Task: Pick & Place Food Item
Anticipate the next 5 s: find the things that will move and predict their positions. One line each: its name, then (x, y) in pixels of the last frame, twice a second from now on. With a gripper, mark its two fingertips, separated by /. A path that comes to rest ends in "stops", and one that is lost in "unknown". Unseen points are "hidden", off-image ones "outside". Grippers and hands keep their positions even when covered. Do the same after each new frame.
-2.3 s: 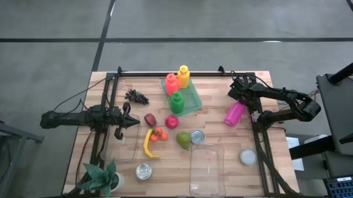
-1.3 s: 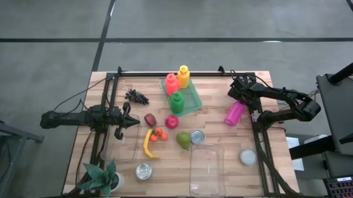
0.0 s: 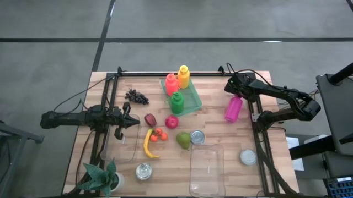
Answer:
magenta bottle: (234, 108) (233, 107) (230, 100) (222, 91) (213, 89) (204, 88) (195, 87) (191, 90) (191, 92) (190, 94) (189, 96)
robot's right gripper: (235, 91)/(240, 94) (233, 90)/(239, 92) (229, 80)/(235, 81) (221, 68)/(228, 69) (209, 62)/(216, 61) (195, 66)/(201, 64) (188, 70)/(194, 68) (184, 73)/(190, 71) (183, 77)/(189, 74) (181, 82)/(187, 78) (181, 83)/(184, 81)

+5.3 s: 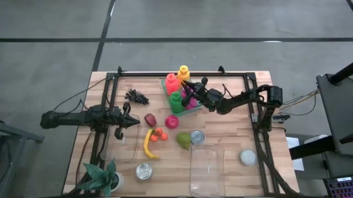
robot's right gripper: (182, 83)/(183, 81) (181, 84)/(183, 83) (185, 84)/(187, 82) (185, 84)/(187, 82) (187, 81)/(188, 80) (193, 77)/(195, 75) (205, 80)/(206, 79) (212, 86)/(213, 85) (214, 87)/(216, 85) (210, 94)/(216, 90) (210, 99)/(218, 96)

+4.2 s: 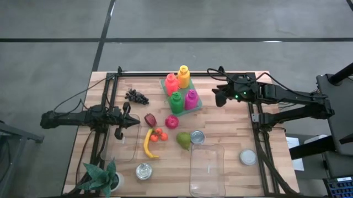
robot's right gripper: (212, 90)/(216, 87) (210, 97)/(217, 92) (206, 102)/(214, 99) (201, 118)/(208, 113) (194, 128)/(201, 121) (178, 135)/(188, 127) (175, 140)/(186, 132) (179, 142)/(190, 133) stops

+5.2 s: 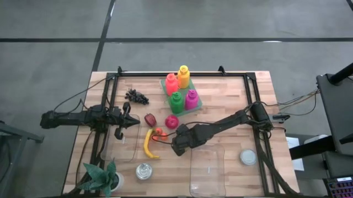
green pear: hidden hidden (188, 133) (194, 135) (205, 145) (208, 152) (209, 154) (210, 155) (210, 156) (210, 160) (209, 164)
robot's right gripper: (180, 143)/(188, 135) (180, 143)/(188, 136) (181, 138)/(190, 131) (191, 137)/(200, 129) (204, 150)/(214, 143) (205, 161)/(215, 155) (206, 161)/(216, 156) (205, 160)/(216, 155) stops

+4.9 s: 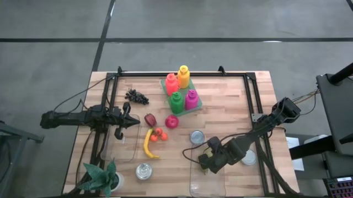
robot's right gripper: (203, 160)/(215, 155) (199, 157)/(211, 151) (191, 141)/(201, 130) (187, 127)/(196, 112) (186, 124)/(196, 109) (186, 122)/(196, 107) (185, 120)/(196, 105) (185, 119)/(196, 105) (176, 127)/(185, 113) (169, 132)/(178, 121) (167, 123)/(179, 119)

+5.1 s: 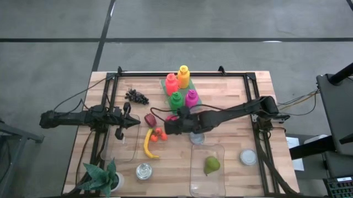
robot's right gripper: (167, 123)/(179, 119) (165, 125)/(178, 127) (165, 120)/(178, 122) (166, 122)/(178, 124) (168, 123)/(181, 125) (170, 125)/(183, 126) (170, 122)/(183, 122) stops

